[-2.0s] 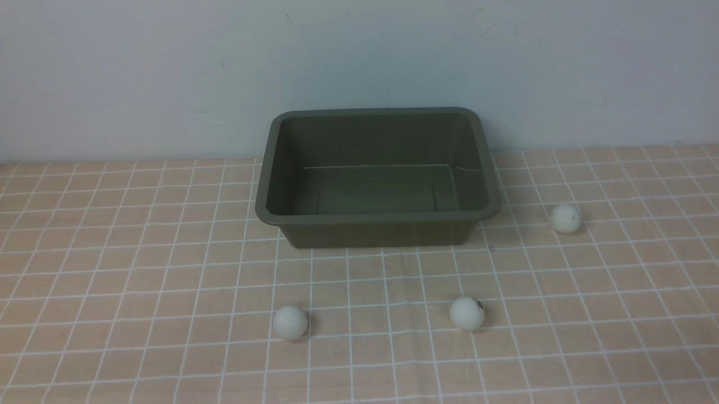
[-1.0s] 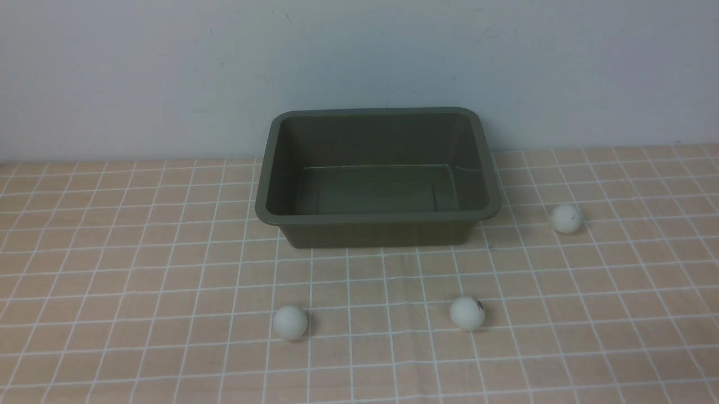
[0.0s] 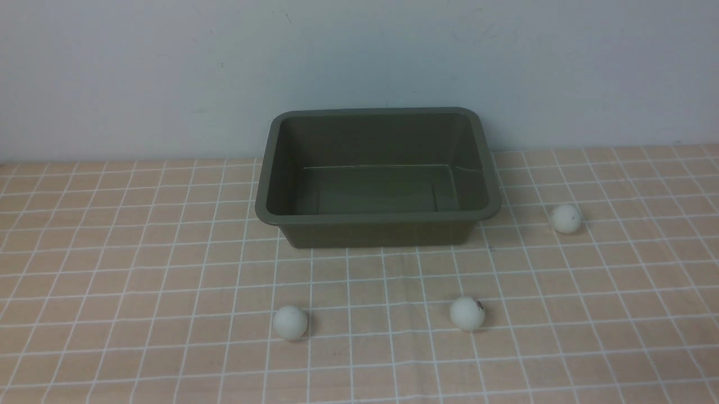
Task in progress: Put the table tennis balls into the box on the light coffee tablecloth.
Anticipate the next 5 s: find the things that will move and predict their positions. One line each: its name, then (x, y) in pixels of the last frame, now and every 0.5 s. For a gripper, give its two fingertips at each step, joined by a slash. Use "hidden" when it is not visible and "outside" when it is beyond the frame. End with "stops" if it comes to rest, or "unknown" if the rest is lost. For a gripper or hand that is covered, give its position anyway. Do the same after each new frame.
robot's left gripper: outside outside (0, 355)/(0, 355) outside (68, 267)/(68, 267) (84, 238)/(84, 238) outside outside outside outside outside

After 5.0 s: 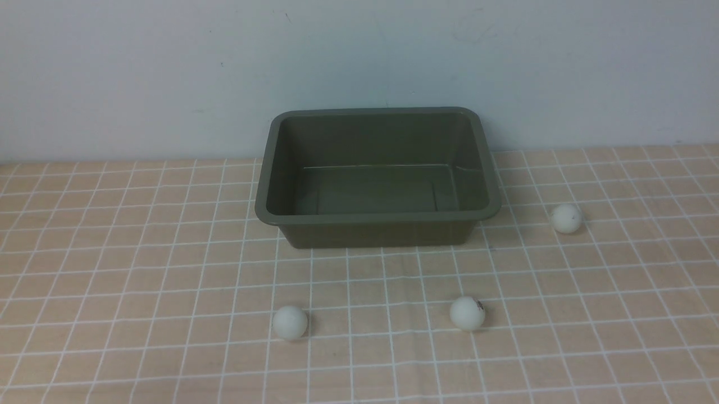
white table tennis ball: (290, 322) (290, 322) (290, 322) (290, 322) (290, 322) (290, 322) (290, 322) (290, 322) (326, 176) (352, 177) (351, 204)
robot's left gripper: outside (98, 313)/(98, 313) (187, 288)/(187, 288) (288, 285)/(299, 295) (258, 294)/(284, 308) (264, 297)/(303, 316) (272, 307)/(309, 325) (280, 319)/(306, 331) (319, 175)/(347, 187) (345, 173)/(370, 182) (340, 180)/(374, 193)
robot's right gripper: outside outside (671, 259)/(671, 259) (668, 258)/(668, 258) (666, 267)/(667, 267) (666, 272)/(666, 272) (666, 272)/(666, 272) (666, 272)/(666, 272) (665, 273)/(666, 273) (665, 277)/(665, 277) (666, 268)/(666, 268)

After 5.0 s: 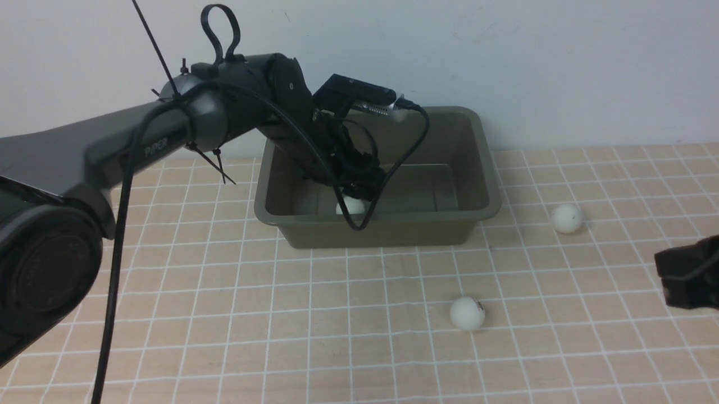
white table tennis ball: (351, 204) (351, 202) (354, 202) (362, 206) (371, 212) (377, 206) stops
white table tennis ball: (566, 218) (566, 218) (566, 218) (566, 218) (566, 218) (566, 218) (570, 222) (525, 175) (410, 183) hidden (407, 222)
robot's left gripper: (340, 180)/(374, 193) (293, 73)/(295, 74) (225, 44)/(225, 44) outside (137, 183)/(137, 183) (88, 247)/(88, 247) (89, 250)/(89, 250) (89, 250)/(89, 250) (89, 250)/(89, 250) (100, 254)/(100, 254) (100, 254)/(100, 254)
robot's right gripper: (666, 268)/(666, 268) (612, 182)/(612, 182) (590, 191)/(593, 191) (559, 200)/(600, 196) (547, 192)/(590, 188) (546, 218)/(586, 214) (554, 218)/(580, 215) (507, 119)/(532, 120) (396, 181)/(417, 171) (408, 158)/(439, 142) (455, 97)/(498, 82)

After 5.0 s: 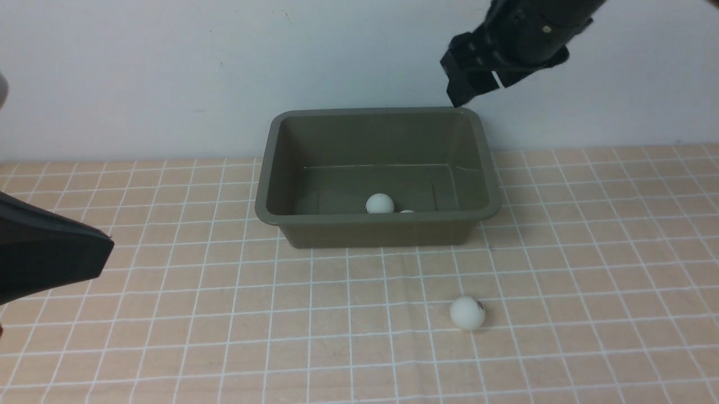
white table tennis ball: (380, 205) (379, 206) (378, 207) (377, 208) (377, 208) (376, 207) (373, 207) (369, 207) stops
white table tennis ball: (407, 222) (404, 221) (402, 220) (401, 220) (401, 220) hidden hidden hidden (382, 221) (389, 220) (395, 220)
white table tennis ball with logo: (467, 313) (467, 313) (467, 313) (467, 313) (456, 282) (438, 226) (439, 204) (439, 182) (440, 165) stops
robot's left gripper: (100, 254)/(100, 254) (100, 254)/(100, 254) (101, 254)/(101, 254) (101, 255)/(101, 255) (101, 255)/(101, 255) (101, 255)/(101, 255) (101, 255)/(101, 255) (101, 255)/(101, 255) (93, 251)/(93, 251) outside outside
robot's right gripper: (455, 97)/(498, 82) (466, 294)/(504, 270) (444, 301)/(478, 276) (447, 314)/(478, 289) (453, 316)/(477, 298) (397, 172)/(424, 155) (411, 169)/(435, 155) (407, 173)/(434, 157) (454, 57)/(462, 52) outside (710, 191)/(711, 191)

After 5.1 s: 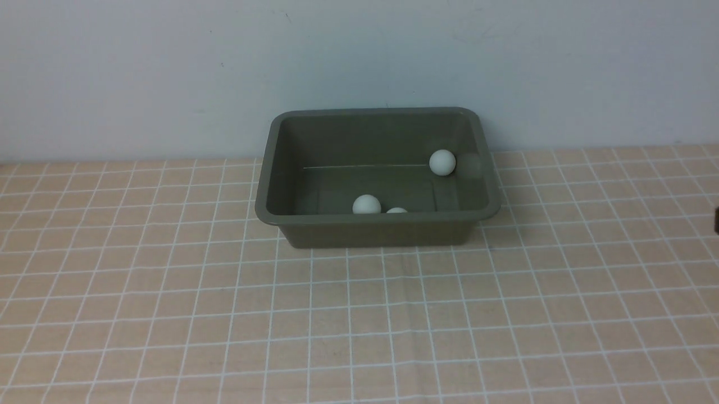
robot's left gripper: outside (48, 332)/(48, 332) (54, 332)/(54, 332) (50, 331)/(50, 331) (28, 396)/(28, 396) outside stops

